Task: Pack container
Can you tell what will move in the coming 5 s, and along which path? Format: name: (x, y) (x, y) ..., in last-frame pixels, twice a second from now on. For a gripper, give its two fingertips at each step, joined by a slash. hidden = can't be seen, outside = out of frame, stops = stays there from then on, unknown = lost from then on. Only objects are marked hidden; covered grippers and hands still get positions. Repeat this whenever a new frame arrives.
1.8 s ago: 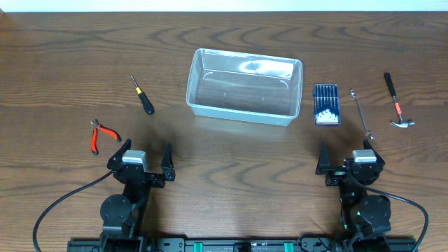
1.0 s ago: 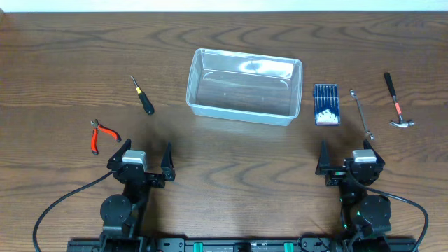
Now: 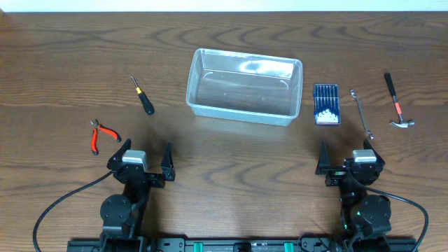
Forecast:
robot's left gripper: (132, 140)/(168, 144) (132, 140)/(168, 144) (132, 140)/(168, 144) (124, 129)/(162, 130) (124, 111)/(163, 109) (127, 115)/(165, 113) stops
robot's right gripper: (323, 142)/(363, 140) (323, 142)/(363, 140) (324, 141)/(364, 140) (329, 127)/(370, 128) (321, 96)/(363, 95) (330, 86)/(368, 90) (318, 94)/(351, 95) (315, 96)/(347, 97) (315, 96)/(346, 96) (310, 101)/(341, 102) (309, 101)/(340, 102)

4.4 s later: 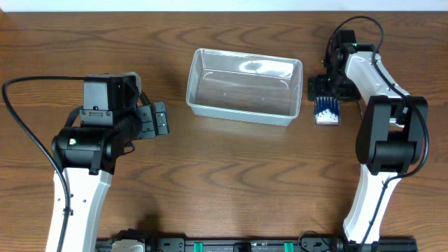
blue precision screwdriver set: (326, 104) (326, 104) (326, 104) (325, 104) (325, 104) (325, 104) (325, 104) (325, 104) (326, 82) (295, 60) (249, 89)
robot's right gripper: (312, 100)/(343, 100) (309, 101)/(340, 102) (310, 101)/(340, 102) (312, 102)/(337, 103) (314, 102)/(336, 103) (314, 102)/(335, 103) (314, 102)/(335, 103) (314, 101)/(335, 103) (326, 68)/(350, 70) (256, 66)/(272, 46) (244, 103)/(248, 82)

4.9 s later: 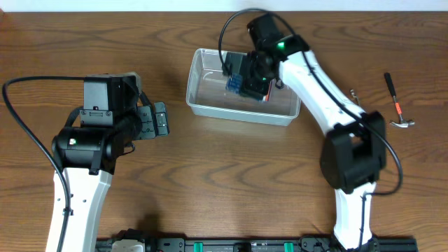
blue precision screwdriver set: (249, 87) (252, 102) (253, 106) stops
small silver wrench: (361, 114) (361, 114) (361, 114) (361, 114) (361, 114) (361, 114) (361, 114) (361, 114) (357, 116) (355, 117) (348, 79)
robot's right gripper: (243, 98)/(248, 77) (246, 114)/(250, 95) (241, 109)/(252, 83) (331, 51)/(373, 44) (357, 94)/(393, 91) (343, 115)/(373, 107) (338, 114)/(367, 107) (345, 114)/(363, 110) (351, 115)/(357, 114) (354, 115)/(354, 115) (347, 85)/(347, 85)

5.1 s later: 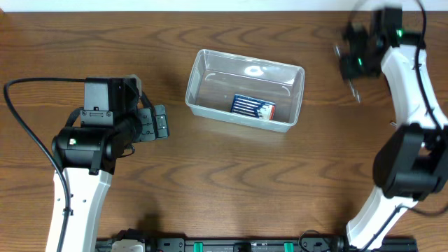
blue precision screwdriver set: (253, 106) (253, 106) (253, 106) (253, 107) (253, 107) (254, 106) (256, 102) stops
small silver wrench: (347, 74) (289, 76) (265, 89) (264, 93) (265, 89) (265, 88) (265, 83) (265, 81) stops
robot's right gripper: (343, 65)/(343, 65) (262, 63)/(262, 63) (259, 93)/(259, 93) (257, 101)/(262, 90) (269, 90)/(269, 90) (278, 78)/(278, 78) (281, 71)/(281, 71) (286, 66)/(286, 66) (277, 75)/(277, 75) (371, 54)/(415, 50) (408, 95)/outside

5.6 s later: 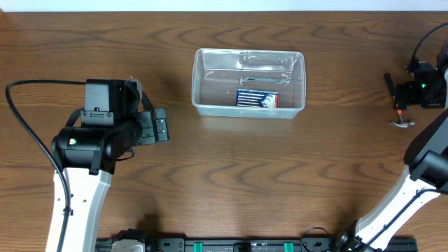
small claw hammer: (396, 102) (396, 102) (396, 102) (396, 102) (396, 102) (395, 103) (394, 103) (384, 96) (318, 14) (252, 68) (244, 91)
robot's right gripper: (397, 107)/(427, 106) (394, 115)/(421, 115) (394, 115)/(419, 114) (390, 114)/(416, 114) (388, 118)/(408, 118) (394, 119)/(401, 119) (397, 119)/(398, 119) (386, 109)/(387, 109) (319, 29)/(320, 28) (261, 80)/(261, 78) (260, 102)/(262, 93)

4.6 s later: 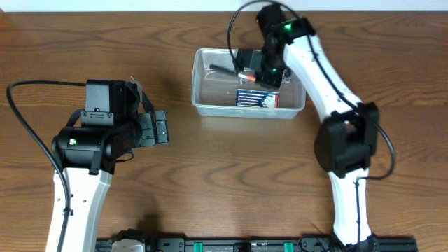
small claw hammer: (244, 76) (244, 94) stops
robot's left gripper: (127, 126)/(165, 123) (127, 126)/(165, 123) (127, 130)/(165, 128) (91, 96)/(130, 83) (124, 108)/(152, 94) (123, 92)/(151, 77) (123, 101)/(150, 87) (124, 103)/(151, 89) (127, 110)/(154, 97) (133, 109)/(149, 100) (136, 107)/(146, 102)
robot's right gripper: (261, 84)/(261, 83) (260, 103)/(262, 92) (261, 68)/(268, 49) (369, 30)/(415, 23) (371, 61)/(409, 66) (370, 63)/(407, 68) (370, 65)/(407, 70) (369, 69)/(406, 74) stops

